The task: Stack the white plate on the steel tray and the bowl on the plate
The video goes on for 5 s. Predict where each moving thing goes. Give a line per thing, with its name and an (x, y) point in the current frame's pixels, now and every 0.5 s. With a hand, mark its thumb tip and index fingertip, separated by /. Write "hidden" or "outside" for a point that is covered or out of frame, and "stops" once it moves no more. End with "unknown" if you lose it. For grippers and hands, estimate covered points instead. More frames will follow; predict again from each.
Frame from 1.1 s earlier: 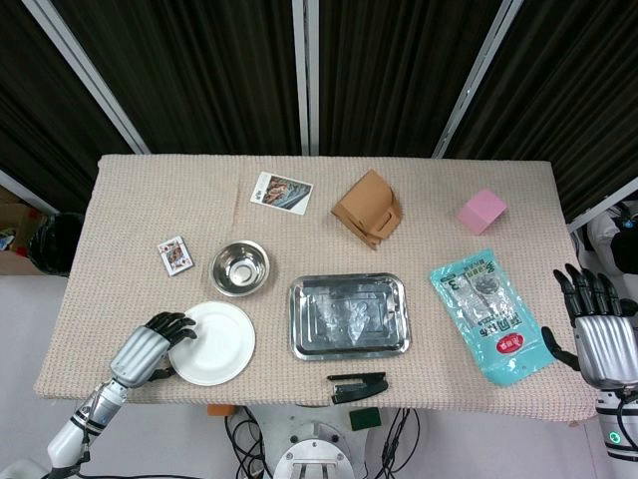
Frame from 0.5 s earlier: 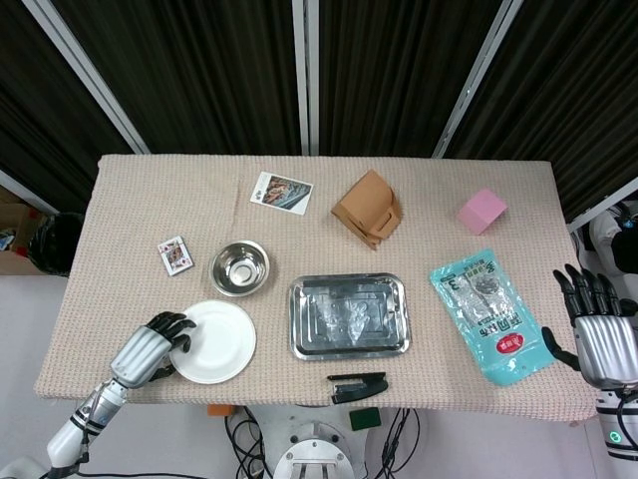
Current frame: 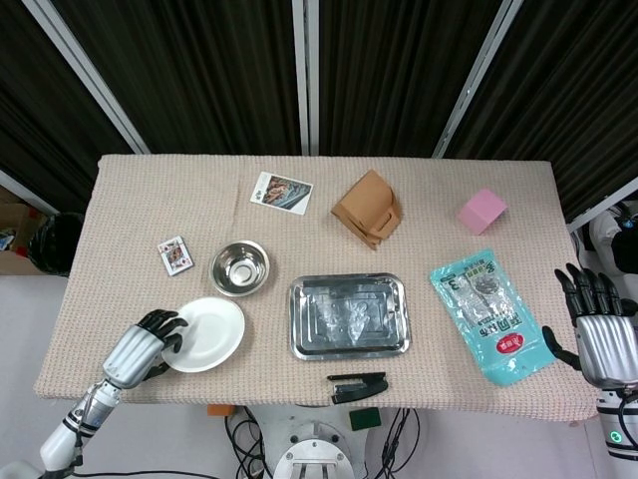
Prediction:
white plate: (202, 334) (191, 319) (238, 303) (314, 310) (338, 313) (349, 311) (351, 311) stops
left robot hand: (168, 364)/(176, 351) (157, 352)/(162, 338) (199, 327)/(205, 317) (276, 320)/(285, 314) (304, 320)/(318, 312) (319, 318)/(334, 308) (321, 319)/(343, 306) (321, 321)/(353, 303) (287, 309)/(317, 287) (220, 306)/(242, 272) (230, 295)/(246, 273)
right robot hand: (545, 326)/(556, 269) (545, 326)/(556, 268) (547, 325)/(558, 268) (555, 321)/(570, 264) (564, 318)/(582, 262) (568, 319)/(586, 262) (567, 319)/(586, 263) (566, 319)/(584, 263) (564, 318)/(582, 262) (559, 316)/(575, 261) (558, 314)/(574, 259)

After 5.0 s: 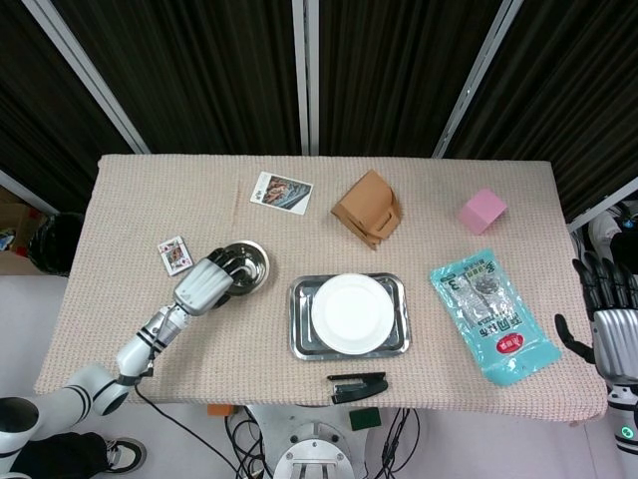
steel bowl: (239, 268) (244, 267) (267, 271) (301, 278) (343, 304) (360, 309) stops
left robot hand: (230, 295)/(246, 273) (235, 293)/(247, 275) (255, 296)/(267, 280) (287, 301)/(301, 287) (327, 322)/(341, 308) (342, 325)/(354, 315) (343, 325)/(355, 313) (341, 325)/(353, 315) (341, 326)/(357, 317) (337, 326)/(358, 312) (231, 307)/(245, 278)

